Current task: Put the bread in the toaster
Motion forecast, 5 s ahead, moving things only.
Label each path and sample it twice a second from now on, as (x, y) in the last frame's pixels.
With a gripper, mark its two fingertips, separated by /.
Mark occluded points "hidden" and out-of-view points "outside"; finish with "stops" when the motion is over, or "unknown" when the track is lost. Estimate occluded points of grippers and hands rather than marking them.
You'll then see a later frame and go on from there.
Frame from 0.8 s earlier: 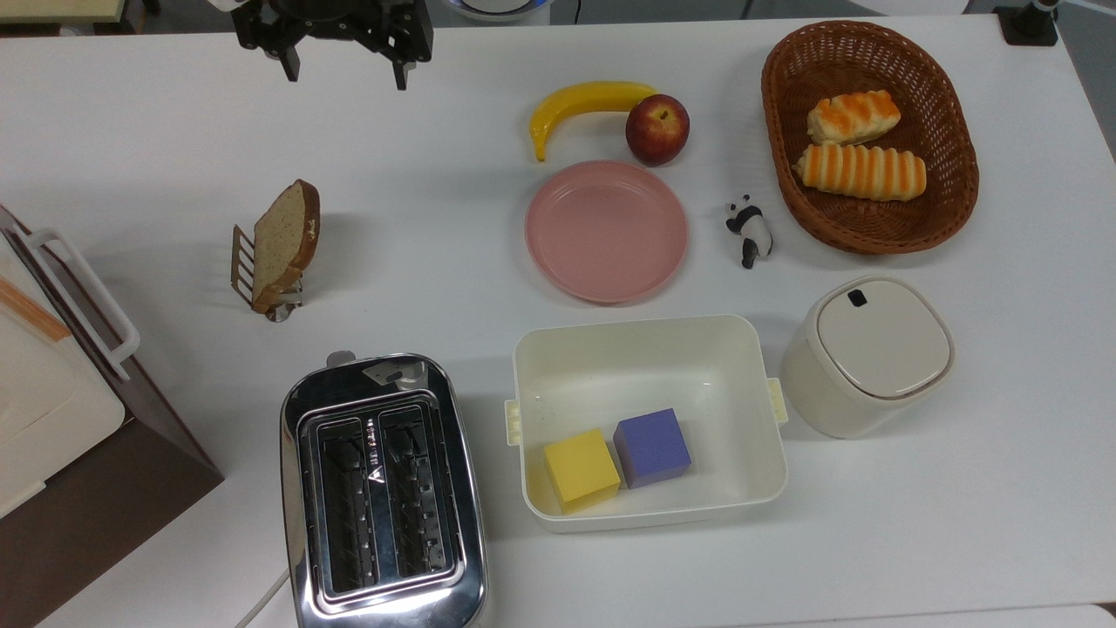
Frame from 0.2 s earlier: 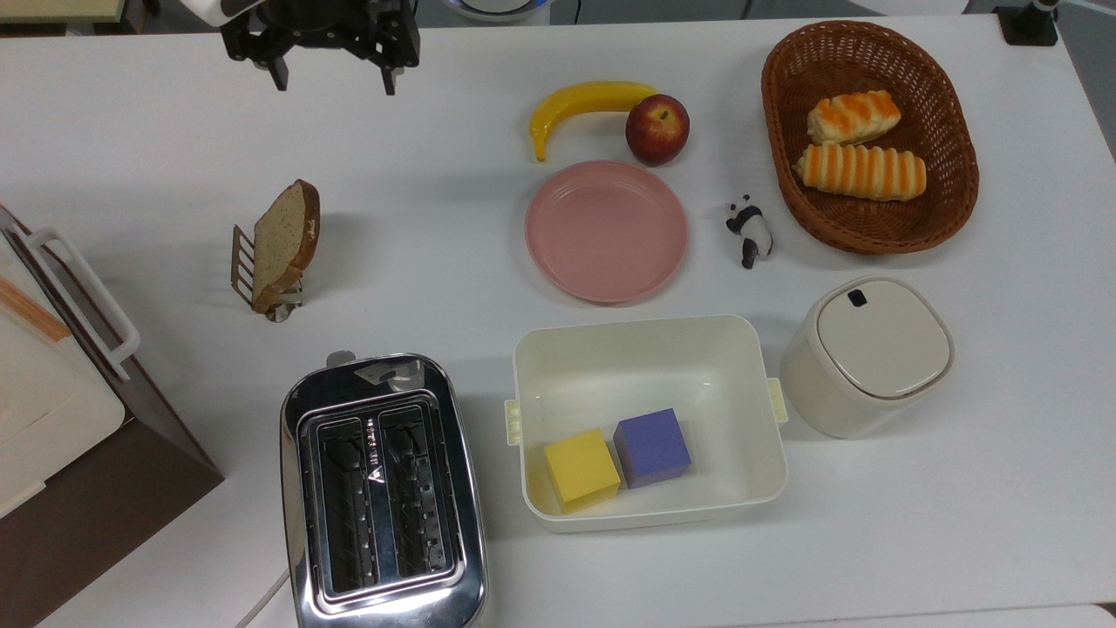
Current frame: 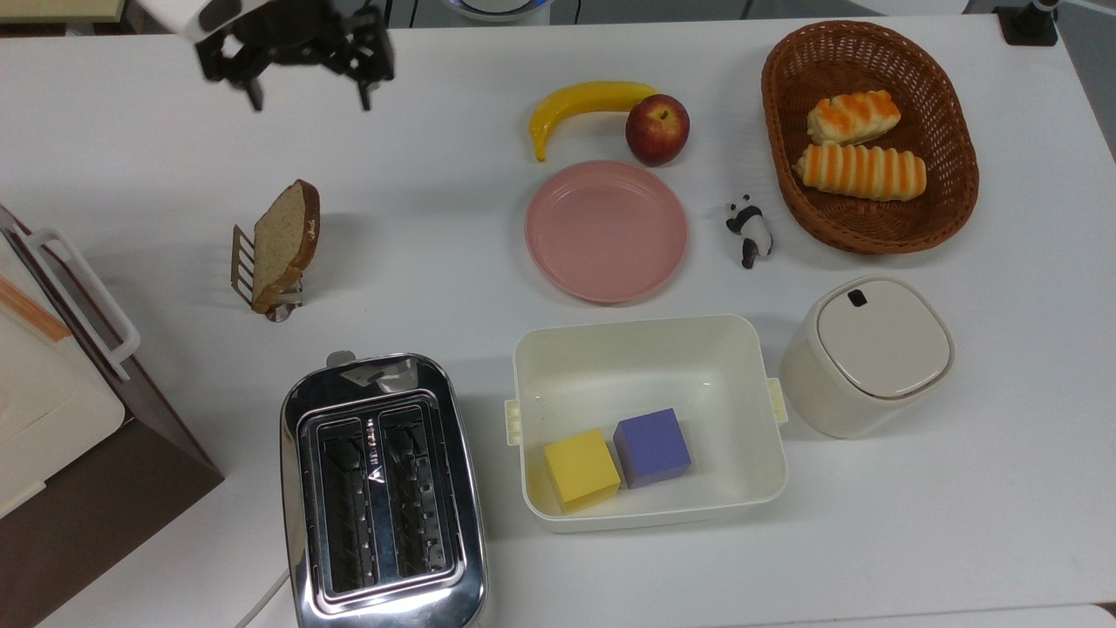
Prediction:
slice of bread: (286, 246) (286, 246) (286, 246) (284, 246) (284, 246) (283, 246) (281, 247) (280, 248) (240, 233) (230, 235) (248, 258)
gripper: (265, 103)/(364, 103) (206, 190)/(296, 184) (228, 214)/(312, 199) (260, 211)/(339, 190) (267, 210)/(340, 192) (233, 201)/(305, 186) (249, 191)/(321, 175) (271, 210)/(330, 198) (245, 192)/(256, 191) (198, 170)/(210, 169) (258, 189)/(271, 188)

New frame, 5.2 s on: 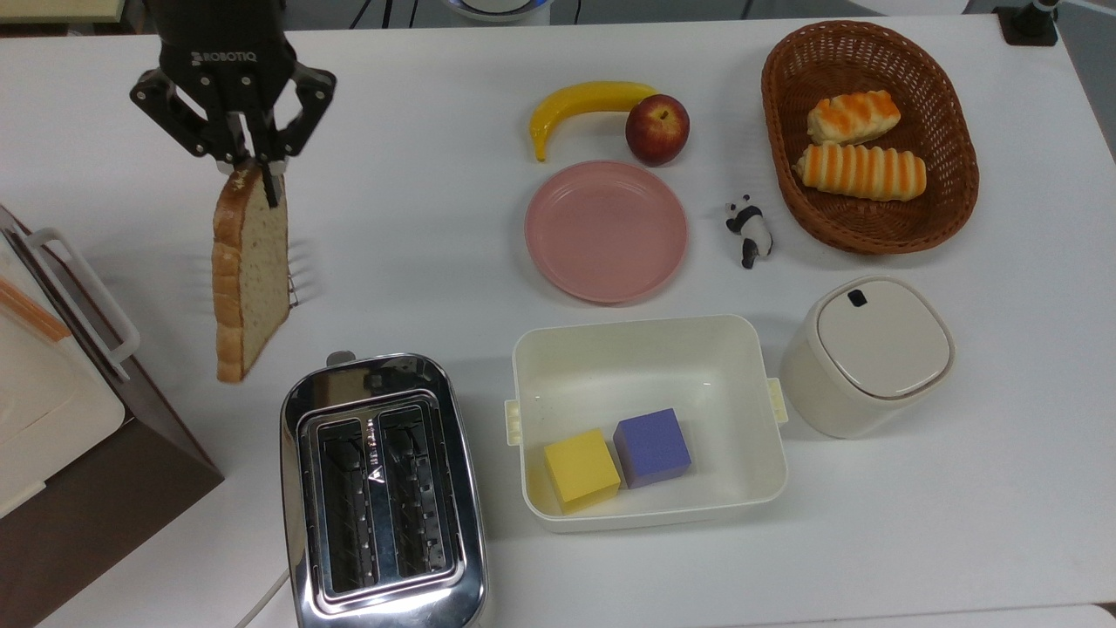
slice of bread: (251, 267) (369, 395) (408, 442) (430, 466) (415, 474) (415, 475) (414, 475) (408, 475) (406, 460) (414, 465) (411, 479)
gripper: (257, 202)/(271, 202) (373, 325)/(387, 324) (421, 377)/(434, 376) (395, 385)/(457, 382) (390, 365)/(467, 361) (383, 363)/(440, 361) (353, 370)/(417, 369) (370, 402)/(415, 401) (392, 391)/(406, 390) (396, 367)/(416, 366) (377, 361)/(435, 361)

